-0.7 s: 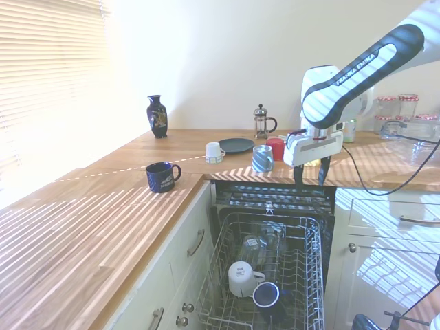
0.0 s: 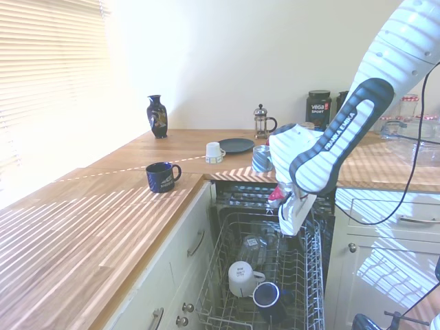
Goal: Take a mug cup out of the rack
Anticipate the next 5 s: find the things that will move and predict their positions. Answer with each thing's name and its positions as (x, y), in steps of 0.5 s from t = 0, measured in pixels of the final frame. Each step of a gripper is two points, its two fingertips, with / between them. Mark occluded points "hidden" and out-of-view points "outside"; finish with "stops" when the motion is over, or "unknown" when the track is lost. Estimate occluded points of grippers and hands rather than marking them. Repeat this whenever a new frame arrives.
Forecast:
dark blue mug with white rim: (269, 303) (269, 303) (269, 303) (269, 303) (269, 303) (269, 303) (269, 302) (265, 293) (258, 250) (278, 183) (294, 161)
gripper: (311, 232)/(302, 250) (301, 261)/(301, 284) (292, 277)/(294, 300) (291, 295)/(295, 318) (290, 295)/(294, 318) (289, 302)/(291, 316) (289, 308)/(289, 314) (283, 301)/(283, 301) (272, 259)/(272, 259) (295, 186)/(295, 186) (307, 169)/(307, 169)

